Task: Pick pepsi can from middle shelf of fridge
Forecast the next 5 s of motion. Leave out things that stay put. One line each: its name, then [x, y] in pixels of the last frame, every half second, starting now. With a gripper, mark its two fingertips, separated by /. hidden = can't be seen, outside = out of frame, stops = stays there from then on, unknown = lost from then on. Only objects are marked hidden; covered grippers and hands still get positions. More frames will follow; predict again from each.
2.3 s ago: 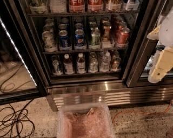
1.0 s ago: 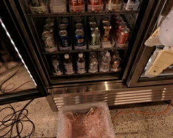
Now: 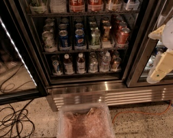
robot gripper: [149, 81]/[149, 36] [146, 83]/[147, 38] [143, 85]/[145, 40] [136, 87]/[142, 42] [122, 87]/[135, 47] [118, 83]/[132, 43] [117, 82]/[131, 42] [112, 82]/[129, 43] [108, 80]/[128, 42] [102, 81]/[124, 46] [96, 82]/[120, 50]

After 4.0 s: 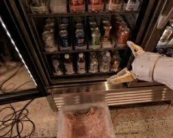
robot gripper: [108, 80]/[128, 42] [102, 81]/[124, 46] [96, 82]/[120, 50] [93, 80]/[115, 55] [96, 72]/[106, 60] [99, 66]/[100, 64] [95, 71]/[105, 60] [91, 79]/[112, 54] [91, 78]/[111, 55] [90, 79]/[111, 54] [89, 78]/[110, 53]

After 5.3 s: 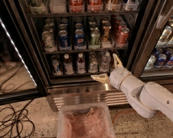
robot gripper: [91, 76]/[114, 54] [93, 77]/[119, 55] [92, 77]/[120, 54] [91, 75]/[118, 52] [91, 73]/[114, 47] [90, 73]/[112, 45] [87, 71]/[108, 44] [84, 70]/[104, 43] [82, 68]/[101, 41] [79, 67]/[98, 39] [75, 66]/[93, 39]

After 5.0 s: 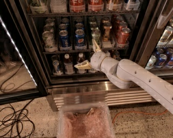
robot gripper: [75, 66]/[93, 39] [73, 65]/[92, 39] [71, 63]/[90, 38] [69, 62]/[89, 38] [67, 62]/[87, 38] [67, 61]/[88, 37] [66, 58]/[87, 35] [66, 56]/[87, 32] [66, 54]/[86, 31] [66, 52]/[86, 31] [66, 51]/[86, 30]

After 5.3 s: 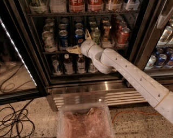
blue Pepsi can: [80, 39] [80, 39] [80, 39] [79, 39] [79, 39] [79, 39] [78, 39] [78, 37] [77, 34] [78, 31] [78, 30]
robot gripper: [67, 50]/[86, 29] [66, 48]/[86, 28] [66, 48]/[86, 29] [68, 44]/[84, 30] [71, 40]/[82, 31] [71, 40]/[82, 31] [71, 40]/[82, 31] [71, 39]/[81, 30] [70, 35]/[81, 26] [70, 31]/[81, 23] [70, 31]/[81, 23]

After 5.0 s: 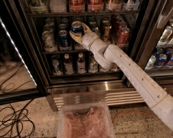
blue Pepsi can: [78, 30] [75, 30] [74, 35] [73, 39] [75, 46] [76, 52] [73, 50] [72, 57] [70, 64] [68, 71] [68, 75]
third blue Pepsi can: [79, 26] [79, 29] [79, 31] stops
robot gripper: [70, 31]/[81, 23] [66, 32]/[77, 21] [66, 38]/[76, 26] [64, 41]/[75, 29] [67, 49]/[77, 37] [68, 55]/[78, 43] [65, 54]/[75, 42] [64, 60]/[74, 48] [61, 67]/[73, 55] [58, 74]/[72, 62] [58, 77]/[73, 65]

